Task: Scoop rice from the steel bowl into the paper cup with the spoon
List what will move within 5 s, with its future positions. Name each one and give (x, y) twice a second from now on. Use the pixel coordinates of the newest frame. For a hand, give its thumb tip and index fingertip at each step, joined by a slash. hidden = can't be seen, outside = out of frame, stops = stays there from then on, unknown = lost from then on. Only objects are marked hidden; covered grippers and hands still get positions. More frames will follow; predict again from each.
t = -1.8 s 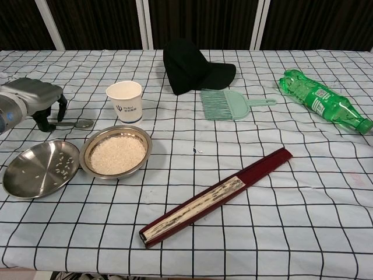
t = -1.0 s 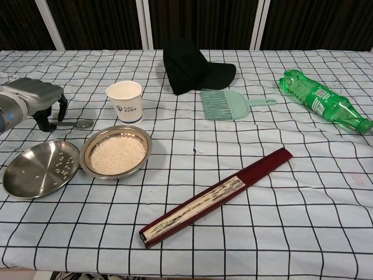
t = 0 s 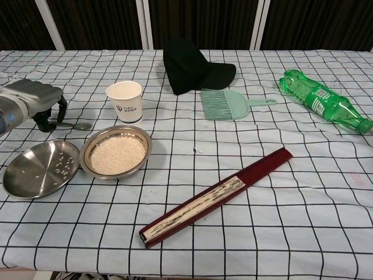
small metal spoon: (71, 125) (72, 114) (77, 104) (90, 101) (104, 115) (108, 119) (111, 124) (115, 128) (116, 129) (116, 134) (116, 139)
silver five-fingered robot hand: (53, 127)/(59, 122) (55, 115)/(62, 109) (60, 102)/(68, 97) (74, 94)/(83, 89) (90, 100)/(101, 95) (99, 104)/(110, 101) (106, 109)/(117, 107) (111, 113)/(121, 111) (113, 114)/(123, 112) (113, 120)/(124, 118) (112, 125)/(123, 123)

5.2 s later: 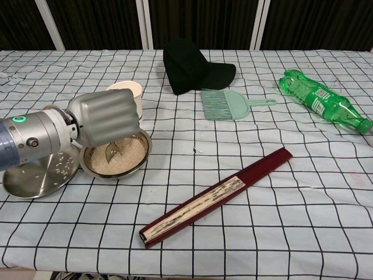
small metal spoon: (113, 139) (111, 142) (114, 145) (110, 142) (111, 141) (114, 138) (110, 134) (102, 133) (99, 123) (102, 103) (105, 77)
silver five-fingered robot hand: (108, 125)/(119, 123) (105, 128)/(116, 125) (109, 131)/(119, 128) (104, 128)/(114, 125) (103, 127)/(113, 123) (103, 125)/(114, 121) (95, 123)/(105, 118) (86, 122)/(96, 117) (83, 113)/(92, 108) (87, 95)/(96, 90) (89, 71)/(97, 66)

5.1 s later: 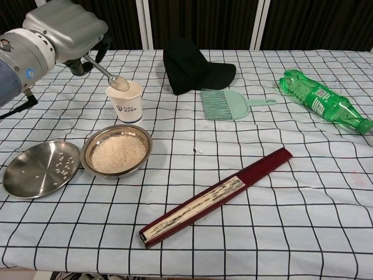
small metal spoon: (105, 72) (99, 65) (102, 69) (105, 74) (120, 77) (130, 80) (131, 78) (125, 79) (119, 80) (118, 69) (89, 62)
silver five-fingered robot hand: (89, 66)/(97, 61) (83, 58)/(90, 53) (85, 62)/(93, 57) (89, 64)/(97, 59) (110, 65)/(118, 61) (126, 67)/(134, 65) (126, 65)/(135, 62) (121, 66)/(130, 64) (116, 67)/(125, 65) (110, 55)/(120, 52) (73, 49)/(85, 45)

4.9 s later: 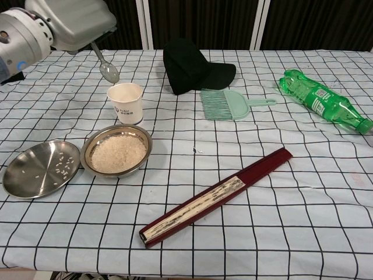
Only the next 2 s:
small metal spoon: (102, 59) (51, 95) (33, 144) (31, 163) (29, 167)
silver five-fingered robot hand: (87, 45)/(99, 40) (34, 85)/(45, 80) (17, 136)/(27, 130) (15, 161)/(26, 149) (14, 170)/(28, 151)

